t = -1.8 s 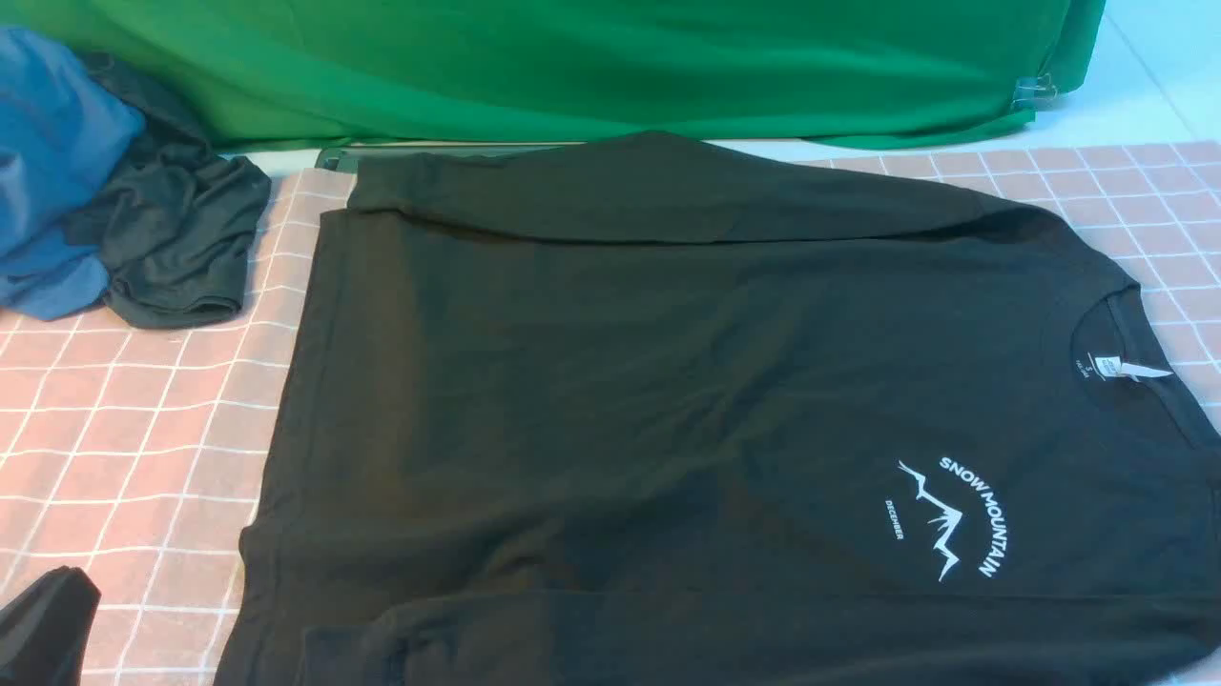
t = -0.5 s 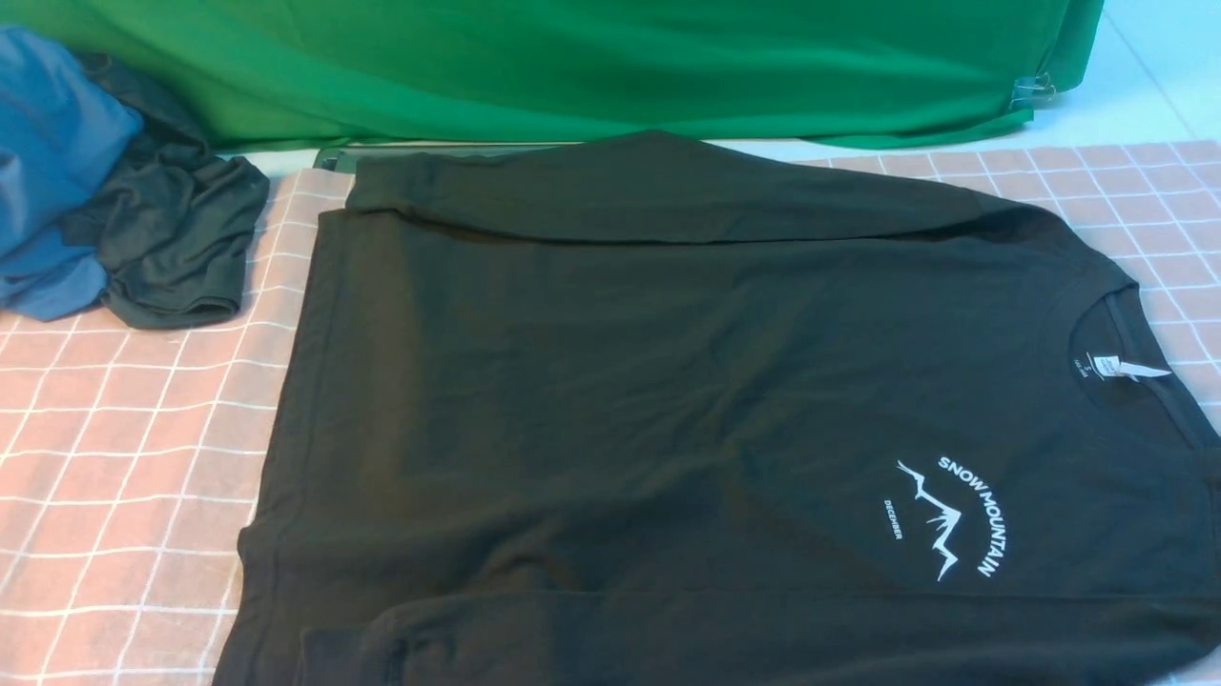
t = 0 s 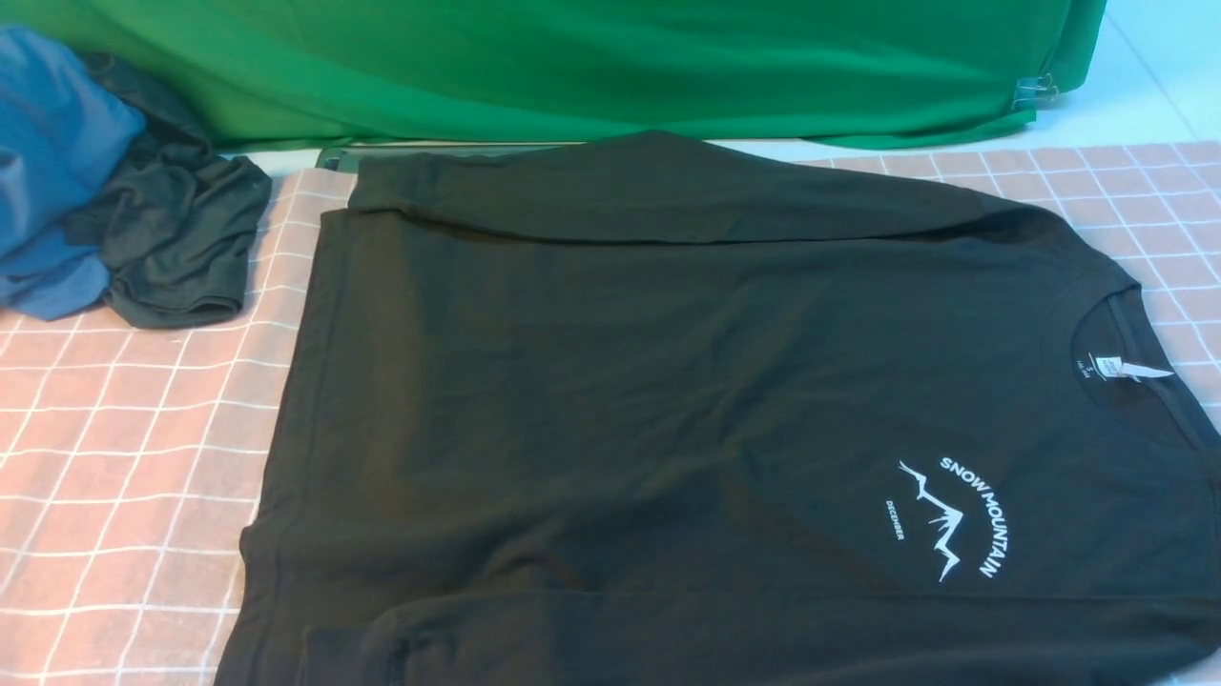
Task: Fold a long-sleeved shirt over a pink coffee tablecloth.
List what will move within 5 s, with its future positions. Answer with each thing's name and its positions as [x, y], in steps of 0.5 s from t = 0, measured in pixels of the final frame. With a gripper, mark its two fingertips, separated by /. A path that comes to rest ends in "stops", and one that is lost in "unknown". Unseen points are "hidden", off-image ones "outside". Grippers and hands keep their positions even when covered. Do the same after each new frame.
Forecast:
robot's left gripper: outside [316, 561]/[318, 561] [323, 614]/[347, 611] [288, 646]/[393, 636] [339, 649]/[347, 649] [359, 397]/[367, 396] [374, 264]/[382, 263] [384, 256]/[391, 255] [377, 214]/[387, 214] [451, 258]/[476, 254] [834, 599]/[848, 601]
robot's right gripper: outside outside [1147, 381]/[1154, 379] [1147, 377]/[1153, 375] [1147, 377]/[1153, 375] [1147, 366]/[1154, 364] [1147, 351]/[1154, 349] stops

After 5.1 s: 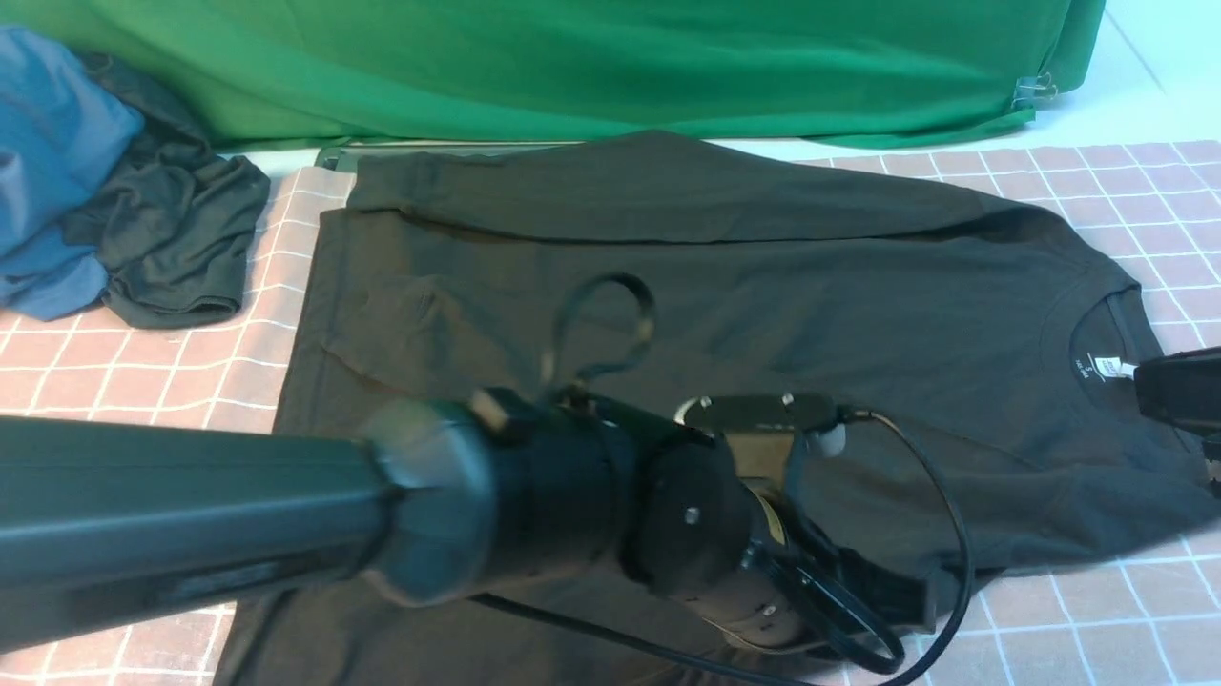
dark long-sleeved shirt: [698, 412] [698, 412] [698, 412] [698, 412] [698, 412] [698, 412] [698, 412] [699, 413] [702, 417] [709, 429] [714, 438]
robot's left gripper: [838, 623]/[867, 628] [823, 607]/[899, 618] [853, 617]/[858, 618] [883, 672]/[887, 673] [849, 682]/[852, 683] [804, 657]/[900, 670] [866, 677]/outside outside outside outside outside
robot's right gripper: [1147, 352]/[1154, 349] [1146, 352]/[1155, 349] [1149, 352]/[1159, 348] [1165, 424]/[1178, 421] [1122, 459]/[1159, 457] [1090, 443]/[1154, 438] [1079, 432]/[1142, 427] [1026, 447]/[1107, 435] [1064, 516]/[1074, 514] [1116, 508]/[1127, 506] [1125, 530]/[1184, 524]

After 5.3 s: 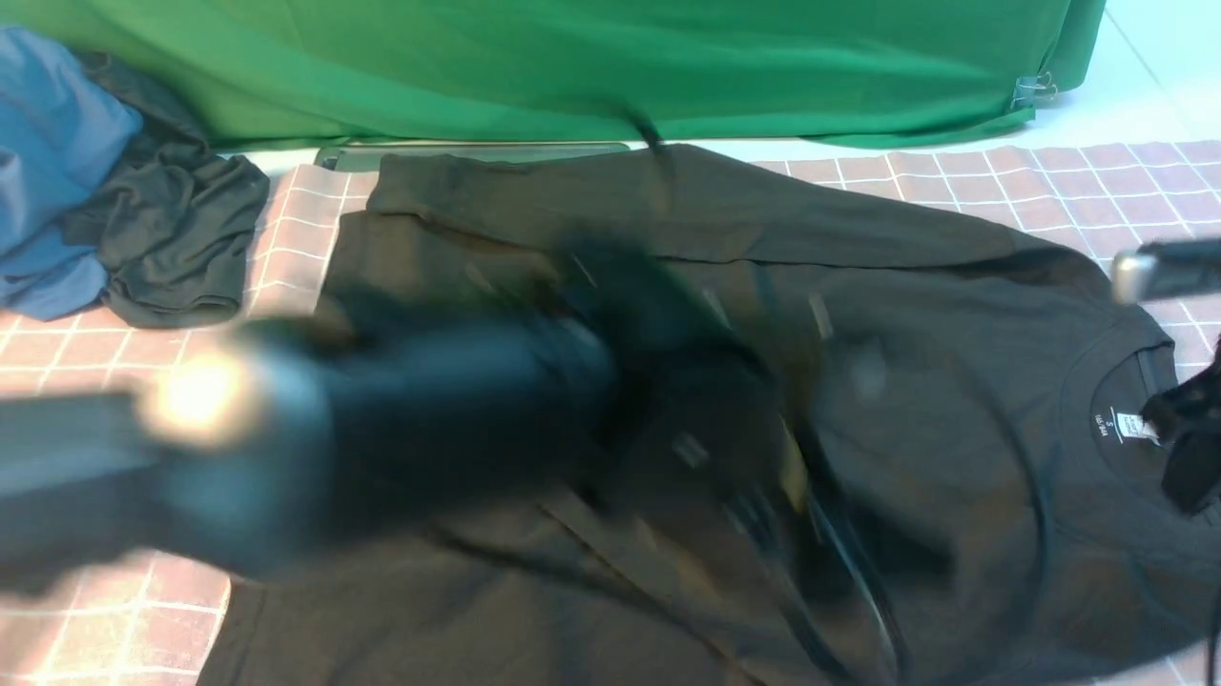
robot's left gripper: [797, 573]/[850, 588] [391, 140]/[393, 139] [346, 169]/[386, 147] [391, 194]/[403, 190] [367, 94]/[371, 92] [338, 107]/[343, 105] [349, 298]/[354, 297] [341, 419]/[347, 418] [285, 372]/[343, 362] [561, 271]/[563, 270] [388, 500]/[390, 500]
robot's right gripper: [1160, 478]/[1204, 473] [1200, 330]/[1206, 329] [1182, 363]/[1187, 362] [1182, 367]/[1187, 366] [1182, 365]/[1187, 364] [1183, 335]/[1188, 334] [1184, 317]/[1191, 316] [1184, 309]/[1192, 307] [1189, 273]/[1200, 272] [1185, 259]/[1196, 258] [1189, 348]/[1200, 347]

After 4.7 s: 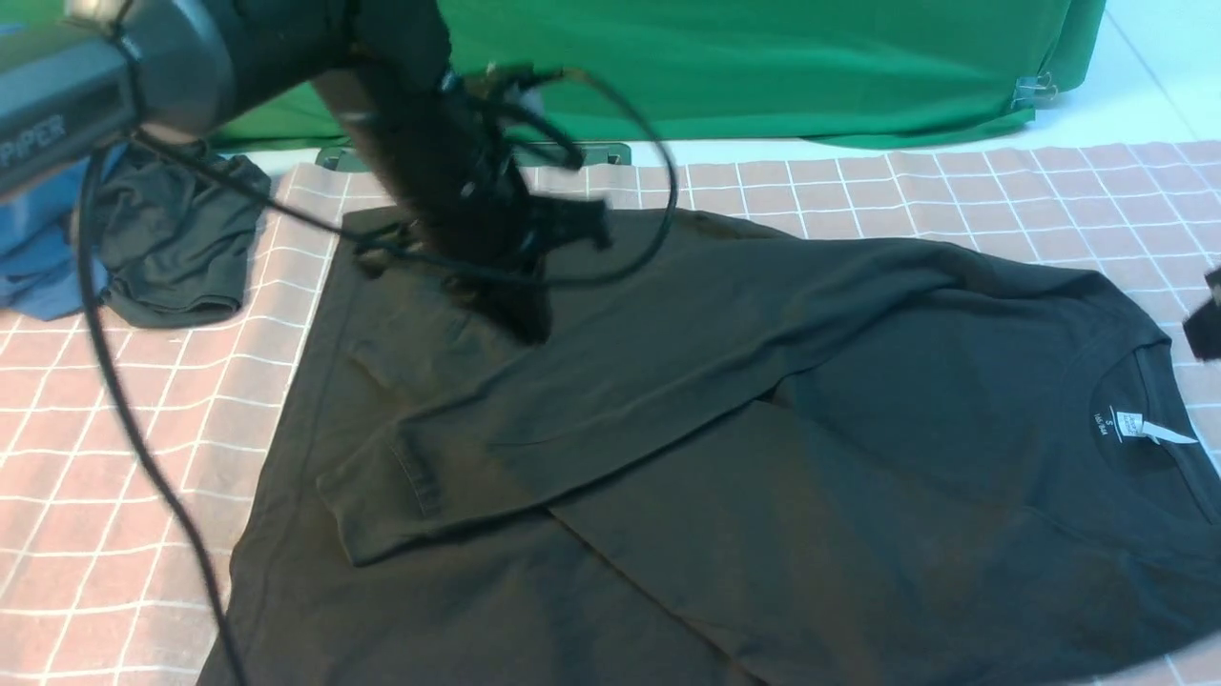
dark long-sleeved shirt: [710, 457] [710, 457] [710, 457] [710, 457] [710, 457] [710, 457] [703, 405] [698, 357] [698, 351] stops
robot's left gripper: [531, 330]/[533, 330] outside outside outside outside outside [189, 491]/[194, 489] [258, 270]/[262, 268] [303, 266]/[306, 264] [322, 265]/[326, 263] [323, 260]/[327, 258]
robot's right gripper: [1189, 313]/[1201, 312] [1179, 328]/[1190, 327] [1134, 341]/[1144, 339] [1038, 365]/[1047, 362] [1113, 520]/[1137, 509] [1012, 679]/[1073, 622] [1036, 516]/[1042, 509] [992, 293]/[999, 288] [920, 277]/[981, 251] [760, 372]/[823, 345] [787, 337]/[792, 335]

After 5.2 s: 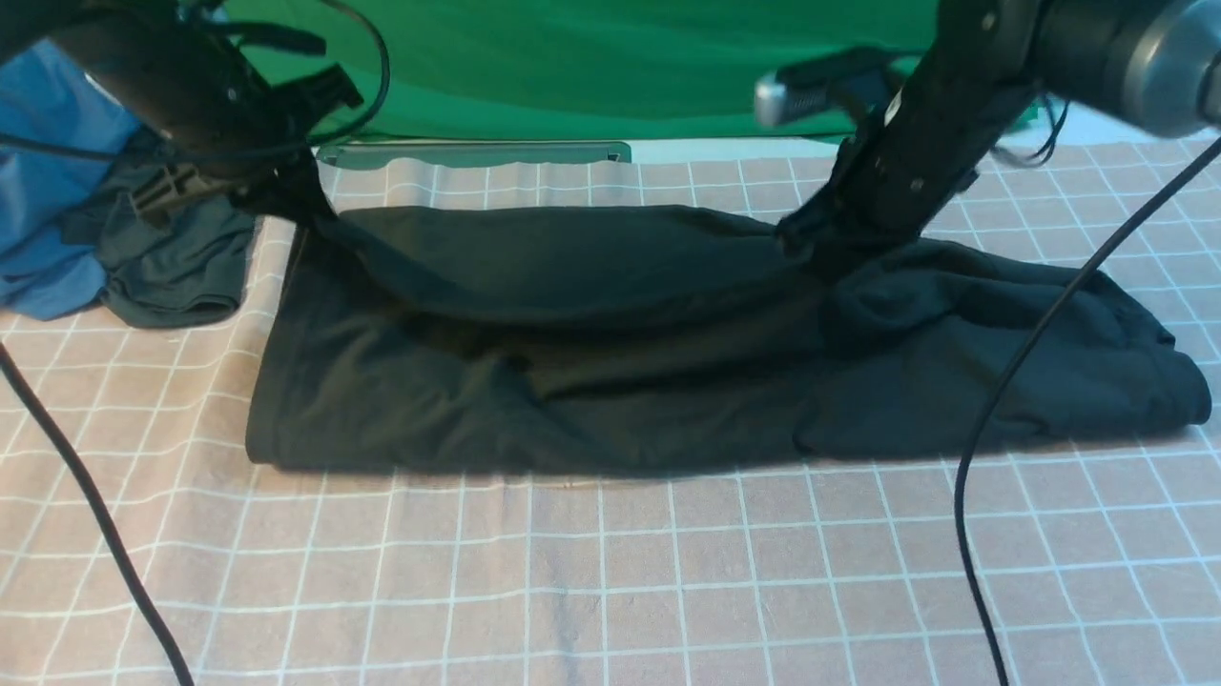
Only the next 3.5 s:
dark long-sleeved shirt: [698, 341] [702, 320] [706, 316] [708, 319] [710, 322] [710, 322] [722, 314] [725, 316]
robot's left gripper: [319, 214]/[323, 212] [296, 165]/[299, 163] [299, 197]/[304, 194] [279, 177]/[308, 161] [496, 338]/[498, 338] [497, 369]/[498, 368] stops
robot's right gripper: [807, 255]/[812, 253] [792, 176]/[797, 174] [785, 175]/[791, 173] [832, 155]/[863, 140] [1027, 228]/[1056, 225] [946, 280]/[981, 266] [989, 213]/[996, 210] [1056, 201]/[1096, 186]

